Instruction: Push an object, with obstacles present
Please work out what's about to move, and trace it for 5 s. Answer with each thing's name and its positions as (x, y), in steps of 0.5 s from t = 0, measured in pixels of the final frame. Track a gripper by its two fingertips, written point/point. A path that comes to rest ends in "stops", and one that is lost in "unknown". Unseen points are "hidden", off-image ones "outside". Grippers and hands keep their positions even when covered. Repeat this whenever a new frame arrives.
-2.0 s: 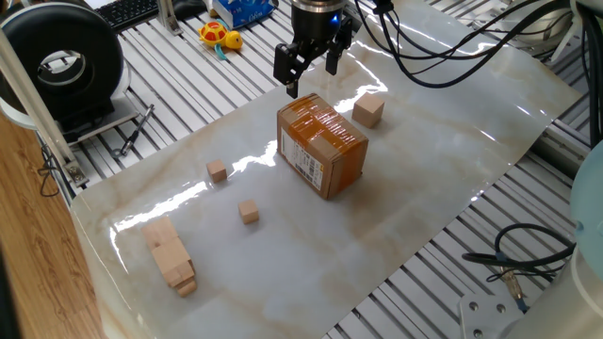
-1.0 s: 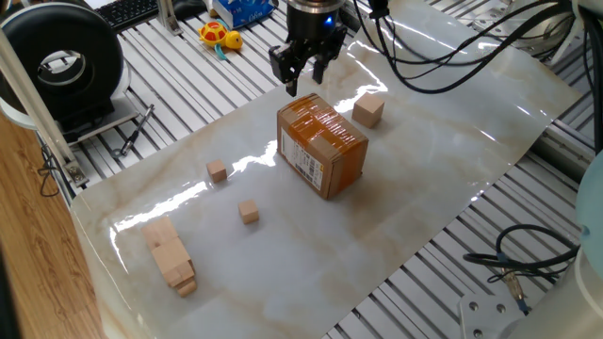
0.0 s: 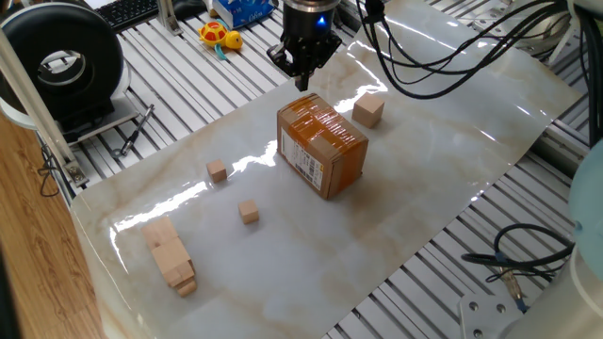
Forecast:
gripper: (300, 87)/(301, 87) (300, 85)/(300, 85) (294, 79)/(294, 79) (295, 79)/(296, 78) (292, 77)/(293, 77) (287, 77)/(287, 77) (288, 83)/(289, 83) (289, 87)/(290, 87) (293, 88)/(294, 88) (283, 90)/(284, 90) (266, 113)/(266, 113)

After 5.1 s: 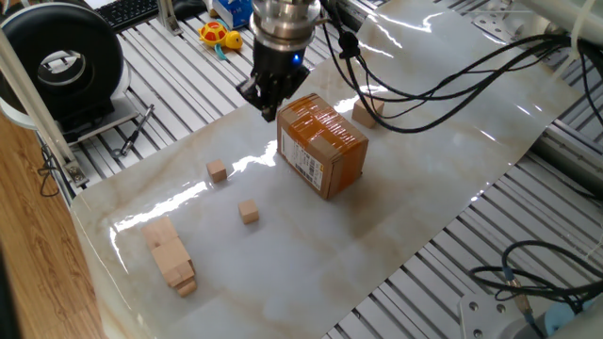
gripper: (267, 117)/(268, 117) (272, 138)/(273, 137) (268, 159)/(269, 159) (257, 174)/(262, 171) (256, 179)/(261, 176) (246, 191)/(261, 185) (248, 194)/(255, 192) (243, 194)/(249, 191) (243, 196)/(250, 193) (246, 197)/(254, 194) (244, 206)/(252, 202)

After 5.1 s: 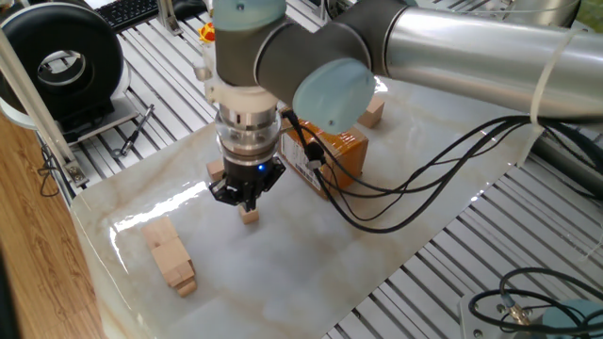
small wooden cube: (248, 211) (248, 211) (248, 211) (248, 211) (248, 209) (247, 206) (247, 202) (246, 197) stops
gripper: (244, 208)/(252, 204) (246, 214)/(253, 211) (248, 216)/(255, 213) (249, 219)/(256, 216) (248, 218)/(255, 215) (247, 213)/(254, 210) (246, 205)/(252, 202) (246, 200)/(252, 197) stops

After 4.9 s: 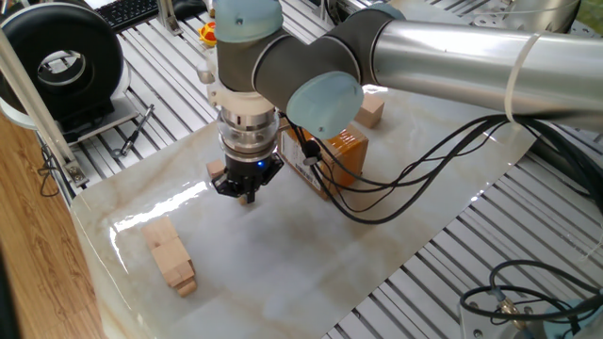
small wooden cube: (246, 194) (246, 194) (246, 194) (246, 193) (244, 187) (242, 175) stops
gripper: (245, 199)/(251, 197) (235, 196)/(241, 194) (237, 200)/(243, 197) (241, 203)/(247, 201) (243, 194)/(248, 192) (242, 181)/(247, 178) (241, 181)/(247, 178) (241, 182)/(246, 179) (238, 177)/(243, 174) (238, 175)/(243, 172) (243, 179)/(247, 177)

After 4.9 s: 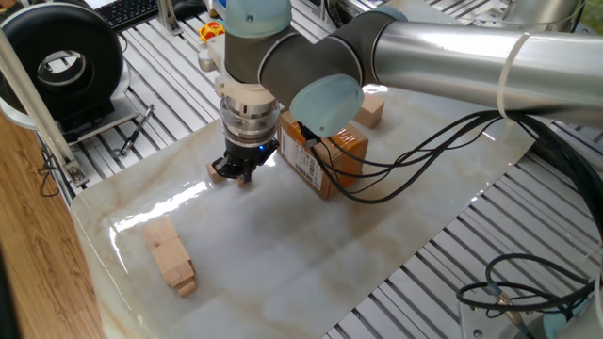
small wooden cube: (242, 175) (242, 175) (237, 158) stops
gripper: (242, 179)/(247, 176) (240, 176)/(244, 174) (242, 169)/(247, 166) (244, 169)/(249, 166) (242, 168)/(247, 166) (243, 167)/(246, 165) (241, 169)/(245, 168) (241, 169)/(244, 168) (237, 164)/(240, 162) (233, 160)/(235, 159) (231, 157)/(234, 156)

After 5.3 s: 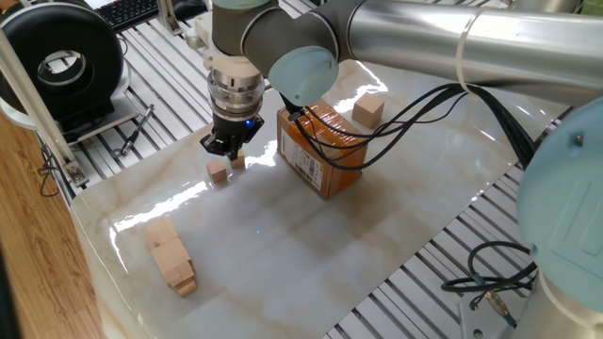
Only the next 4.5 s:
small wooden cube: (237, 158) (237, 158) (237, 158) (237, 158) (237, 157) (235, 150) (232, 139) (232, 137) (234, 139) (236, 141)
gripper: (230, 156)/(233, 155) (232, 156)/(234, 155) (234, 160)/(237, 158) (236, 164)/(238, 163) (236, 166)/(238, 164) (234, 151)/(236, 149) (233, 136)/(235, 135) stops

